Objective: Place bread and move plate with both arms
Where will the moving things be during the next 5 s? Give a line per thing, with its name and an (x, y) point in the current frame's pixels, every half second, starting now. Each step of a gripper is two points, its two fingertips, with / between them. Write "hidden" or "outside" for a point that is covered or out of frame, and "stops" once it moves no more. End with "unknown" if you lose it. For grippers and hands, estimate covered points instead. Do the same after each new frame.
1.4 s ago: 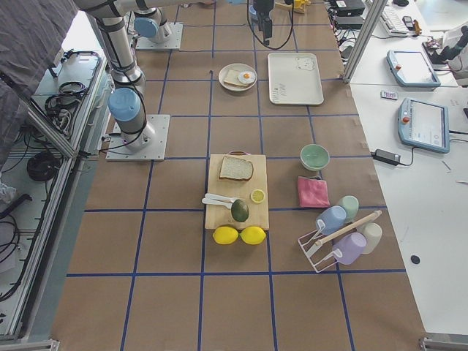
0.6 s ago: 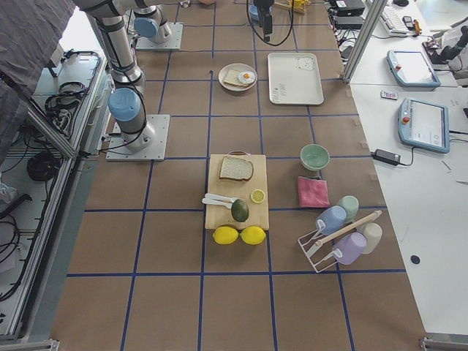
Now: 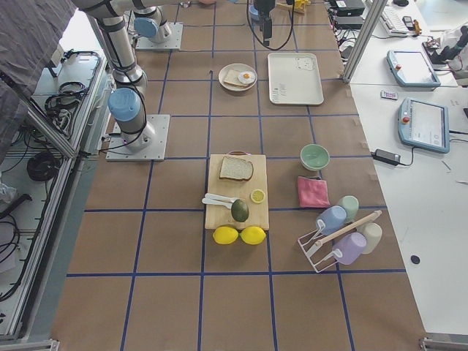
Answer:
robot's right gripper: (263, 32)/(266, 46) (260, 31)/(263, 45) (260, 33)/(263, 47) (261, 41)/(263, 55) (257, 97)/(255, 112) (245, 141)/(241, 156) (243, 152)/(240, 166) (241, 156)/(238, 170) (238, 159)/(235, 170) (236, 164)/(234, 170) (235, 166)/(234, 167)

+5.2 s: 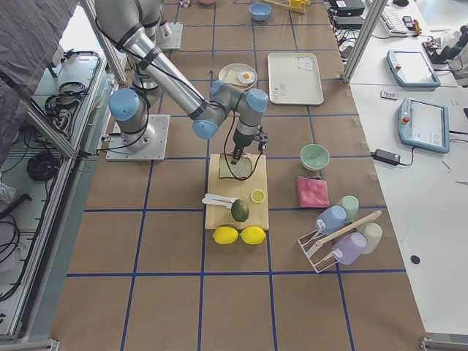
bread slice with brown crust: (235, 166) (237, 133) (239, 100) (240, 75) stops
robot's right gripper: (234, 163)/(233, 165) (238, 135)/(237, 136) (244, 89)/(244, 90) (238, 70)/(237, 70) (235, 68)/(234, 69) (235, 69)/(234, 70) (235, 70)/(234, 71) (234, 70)/(234, 70) (235, 69)/(233, 71) (241, 64)/(234, 70) (254, 50)/(246, 60)

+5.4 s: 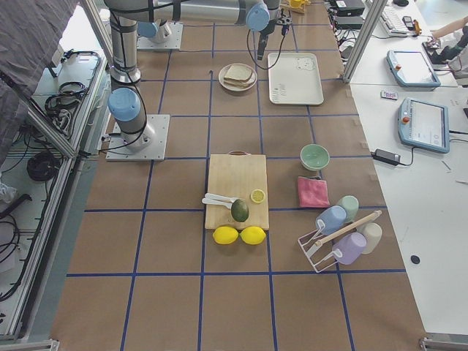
bread slice with brown crust: (238, 73) (238, 73) (238, 73) (238, 73) (238, 73) (238, 73) (238, 72) (244, 69) (258, 64) (272, 58) (280, 61)
round cream plate: (238, 77) (238, 77) (238, 77) (238, 77) (238, 77) (238, 76) (238, 76) (243, 73) (257, 67) (271, 61) (279, 65)
bread slice with fried egg: (238, 78) (238, 78) (238, 78) (238, 78) (238, 77) (238, 77) (238, 76) (244, 74) (258, 68) (272, 62) (280, 66)
robot's left gripper: outside/(248, 8) (246, 26)/(246, 35) (240, 47)/(241, 55) (239, 56)/(240, 64) (238, 59)/(239, 65) (237, 63)/(238, 67) (237, 65)/(237, 68) (237, 65)/(237, 66) (244, 59)/(244, 59) (264, 51)/(264, 52) (280, 55)/(281, 55)
robot's right gripper: (262, 47)/(259, 60) (260, 44)/(263, 58) (253, 41)/(257, 55) stops

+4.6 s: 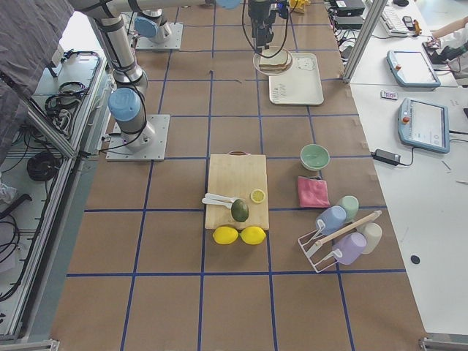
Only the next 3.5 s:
bread slice with brown crust: (273, 57) (280, 62) (287, 66) (291, 69) stops
round cream plate: (273, 61) (280, 65) (287, 70) (291, 73) stops
bread slice with fried egg: (273, 61) (281, 66) (288, 71) (291, 73) stops
robot's left gripper: (266, 51)/(266, 51) (282, 55)/(282, 55) (284, 61)/(285, 61) (284, 62)/(285, 62) (281, 49)/(286, 52) (267, 23)/(272, 27) (243, 5)/(248, 11) outside/(240, 3)

